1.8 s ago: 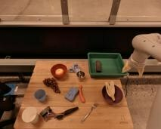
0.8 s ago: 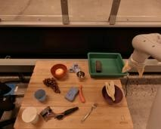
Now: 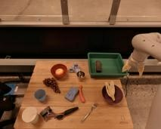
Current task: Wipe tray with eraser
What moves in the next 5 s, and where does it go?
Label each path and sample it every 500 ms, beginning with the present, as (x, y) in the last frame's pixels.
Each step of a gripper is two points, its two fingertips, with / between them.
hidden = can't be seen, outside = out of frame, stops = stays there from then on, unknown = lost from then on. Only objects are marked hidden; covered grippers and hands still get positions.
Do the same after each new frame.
robot's right gripper: (125, 71)/(142, 74) (114, 62)/(130, 65) (102, 58)/(115, 58) (100, 59)/(113, 58) (97, 64)/(110, 63) (97, 65)/(109, 64) (97, 67)/(109, 67) (98, 67)/(110, 68) (97, 67)/(109, 67) (97, 67)/(109, 67) (96, 67)/(107, 67)

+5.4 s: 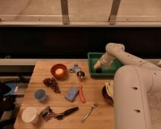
dark gray eraser: (98, 66) (98, 66) (99, 67) (99, 67) (104, 67) (104, 66) (102, 64) (105, 66) (110, 64) (105, 64) (101, 67)
robot's right gripper: (96, 68)/(107, 68) (94, 68)/(105, 68) (95, 69)/(103, 69) (101, 69)/(102, 69) (106, 70)/(107, 70) (107, 68)/(108, 68) (104, 66)/(104, 66) (106, 68)/(107, 68) (112, 67)/(113, 67) (105, 65)/(105, 65) (102, 69)/(103, 69)

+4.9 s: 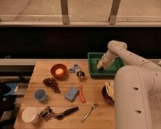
dark gray eraser: (100, 66) (105, 68) (109, 65) (102, 64) (98, 66) (106, 68) (110, 67) (101, 65) (96, 64) (102, 65) (108, 66)
robot's right gripper: (102, 68)/(103, 68) (107, 71)/(108, 71) (111, 67)/(112, 67) (102, 65)/(102, 66) (98, 68)/(99, 68) (109, 70)/(110, 70) (113, 69)/(114, 69) (103, 67)/(104, 67) (98, 66)/(98, 66) (105, 69)/(106, 69) (110, 69)/(111, 69)

